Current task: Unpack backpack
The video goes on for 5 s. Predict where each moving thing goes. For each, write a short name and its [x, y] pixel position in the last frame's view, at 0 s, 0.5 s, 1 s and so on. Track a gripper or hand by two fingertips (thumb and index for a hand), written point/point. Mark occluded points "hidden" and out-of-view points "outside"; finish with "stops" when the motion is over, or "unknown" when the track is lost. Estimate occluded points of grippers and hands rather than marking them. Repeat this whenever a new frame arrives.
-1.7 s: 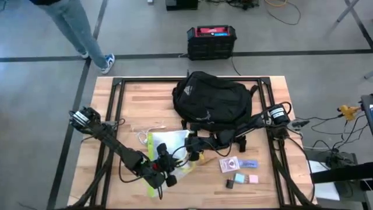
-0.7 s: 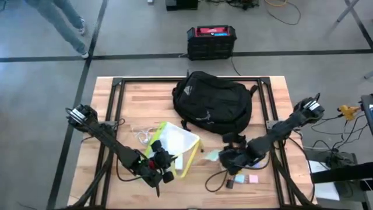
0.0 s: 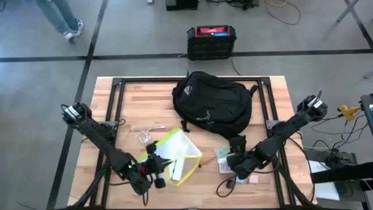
mesh zipper pouch with yellow trim: [171, 157] [172, 157] [173, 155] [171, 153] [171, 152] [170, 152] [169, 153] [167, 154] [166, 155] [163, 159] [163, 160]
white rectangular box pack: [177, 164] [178, 161] [179, 158] [178, 156] [177, 155] [174, 153] [174, 153] [173, 154] [171, 155] [170, 157] [170, 157]
right gripper: [223, 160]/[222, 153] [191, 164]/[190, 160] [175, 164]/[174, 161] [172, 162]/[171, 156] [169, 157]/[172, 150] [173, 151]/[177, 142] [171, 152]/[175, 143] [169, 153]/[173, 145] [170, 153]/[174, 145] [167, 153]/[168, 143] [165, 155]/[167, 145]

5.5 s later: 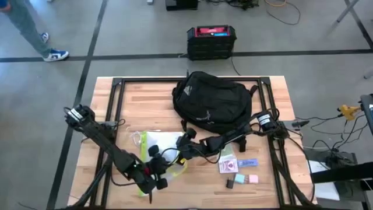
mesh zipper pouch with yellow trim: [163, 160] [162, 159] [161, 158] [160, 157] [159, 159] [159, 161] [158, 163] stops
white coiled cable: [140, 136] [140, 136] [140, 136] [139, 135] [137, 136] [134, 137] [132, 137] stops
left gripper: [172, 164]/[173, 165] [171, 164]/[171, 165] [169, 163]/[170, 164] [168, 163]/[169, 164] [169, 163]/[169, 164] [169, 164]/[169, 165] [169, 165]/[170, 166] [165, 164]/[165, 165] [159, 159]/[159, 160] stops
right gripper: [165, 154]/[167, 144] [165, 155]/[166, 145] [165, 156]/[166, 146] [165, 157]/[166, 147] [165, 157]/[165, 146] [164, 157]/[164, 146] [164, 157]/[163, 146] [165, 158]/[163, 147] [167, 162]/[164, 150] stops

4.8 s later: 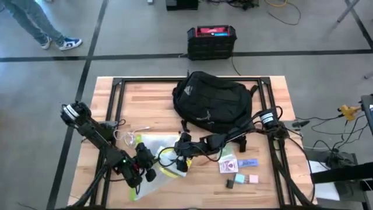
white rectangular box pack: [173, 163] [171, 160] [173, 161] [174, 162] [177, 164] [179, 163] [180, 160] [178, 158] [177, 155] [179, 154] [181, 156]
left gripper: [160, 157]/[160, 159] [161, 159]/[161, 160] [160, 157]/[161, 158] [160, 155]/[160, 156] [161, 156]/[162, 157] [164, 158]/[165, 159] [168, 160]/[168, 161] stops
right gripper: [167, 164]/[164, 153] [164, 162]/[164, 151] [166, 163]/[164, 152] [167, 163]/[164, 152] [169, 164]/[170, 153] [171, 164]/[174, 153] [173, 164]/[175, 151] [172, 163]/[173, 150] [172, 162]/[172, 148] [173, 161]/[173, 147] [175, 162]/[175, 148]

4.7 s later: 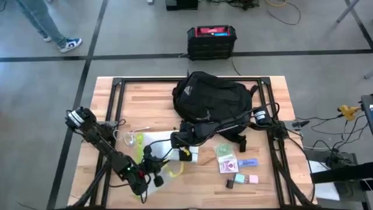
mesh zipper pouch with yellow trim: [159, 163] [161, 162] [162, 161] [162, 160] [162, 159] [162, 159] [162, 158] [166, 157] [171, 156] [179, 153] [184, 151]
white rectangular box pack: [180, 154] [183, 157] [185, 158] [189, 158] [200, 159] [232, 157] [239, 158] [231, 157] [225, 156] [219, 155] [214, 154]
left gripper: [169, 160]/[170, 161] [169, 160]/[170, 161] [169, 160]/[169, 161] [167, 160]/[167, 161] [164, 162]/[165, 163] [164, 162]/[165, 163] [165, 161]/[166, 162] [169, 162]/[170, 163] [174, 159]/[175, 160] [180, 153]/[181, 154] [185, 149]/[186, 150]
right gripper: [174, 160]/[174, 147] [176, 163]/[176, 149] [178, 164]/[178, 150] [180, 165]/[180, 151] [191, 166]/[190, 152] [223, 164]/[223, 150] [231, 165]/[230, 150] [224, 165]/[223, 150] [218, 164]/[217, 149] [213, 163]/[211, 148] [207, 161]/[207, 147]

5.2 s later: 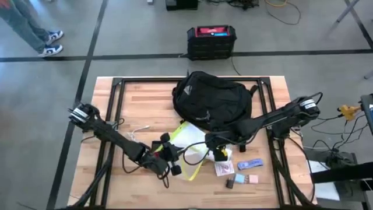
mesh zipper pouch with yellow trim: [183, 151] [182, 150] [173, 156] [167, 159] [166, 156] [165, 153] [164, 150] stops
white rectangular box pack: [213, 153] [219, 153] [216, 151] [214, 150] [218, 150] [221, 151] [220, 153] [220, 153] [219, 152] [218, 151] [212, 156]
left gripper: [185, 148]/[185, 149] [180, 141]/[181, 142] [173, 152]/[174, 153] [168, 157]/[168, 159] [164, 151]/[164, 152] [160, 145]/[161, 146] stops
right gripper: [206, 160]/[206, 146] [212, 159]/[215, 146] [214, 159]/[219, 147] [214, 160]/[219, 147] [213, 158]/[216, 144] [213, 158]/[215, 143] [212, 159]/[214, 144] [210, 160]/[212, 145] [209, 159]/[210, 144] [208, 159]/[209, 143] [205, 165]/[202, 150]
human hand: [10, 5]/[8, 8] outside outside outside outside [10, 8]/[7, 12] [11, 6]/[8, 10] [8, 6]/[5, 10] outside [57, 20]/[54, 24] [64, 29]/[60, 32]

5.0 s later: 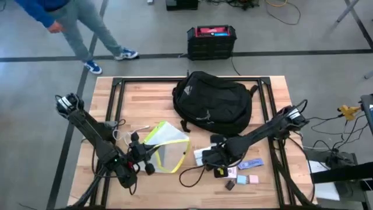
white rectangular box pack: [212, 156] [210, 158] [210, 157] [210, 157] [210, 157] [209, 160] [206, 167] [203, 168] [200, 164] [199, 162] [197, 162]
right gripper: [205, 165]/[202, 150] [203, 167]/[200, 152] [202, 167]/[198, 153] [201, 167]/[197, 153] [201, 166]/[198, 152] [203, 170]/[197, 156] [204, 176]/[196, 164] [203, 176]/[194, 166] [201, 172]/[191, 163] [201, 171]/[190, 162] [199, 170]/[188, 162]
human hand: [64, 29]/[60, 32] [87, 20]/[85, 24] [108, 20]/[105, 25] [110, 35]/[107, 39] outside outside [152, 4]/[149, 7] [154, 14]/[151, 17] [157, 30]/[154, 34] [159, 38]/[156, 43] [166, 33]/[163, 37]

